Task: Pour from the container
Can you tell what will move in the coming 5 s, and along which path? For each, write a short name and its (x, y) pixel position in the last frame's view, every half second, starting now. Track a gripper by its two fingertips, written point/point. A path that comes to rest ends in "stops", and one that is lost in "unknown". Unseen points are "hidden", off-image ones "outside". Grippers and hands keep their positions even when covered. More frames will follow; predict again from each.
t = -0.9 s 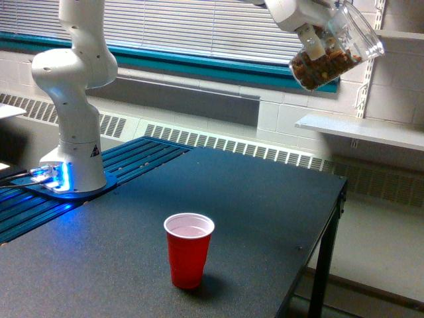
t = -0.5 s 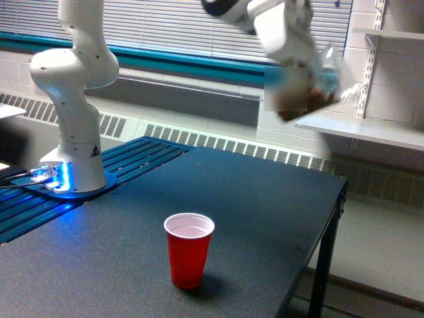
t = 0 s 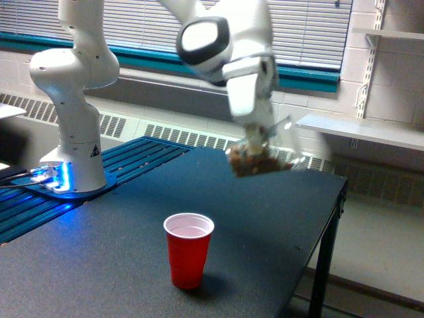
clear plastic jar: (264, 150) (225, 180) (196, 181) (167, 182) (138, 183) (142, 188) (145, 192) (146, 193) (148, 190) (148, 186) (146, 182)
brown nuts: (255, 163) (216, 189) (187, 190) (157, 191) (128, 191) (133, 196) (140, 200) (145, 203) (156, 211) (171, 228) (182, 244)
gripper: (263, 152)/(264, 152) (225, 180)/(225, 181) (201, 170)/(202, 171) (164, 175)/(165, 176) (140, 185)/(141, 186) (145, 189)/(146, 190) (148, 193)/(149, 194) (149, 193)/(149, 194) (151, 191)/(151, 191) (150, 185)/(150, 185) (148, 179)/(147, 180)

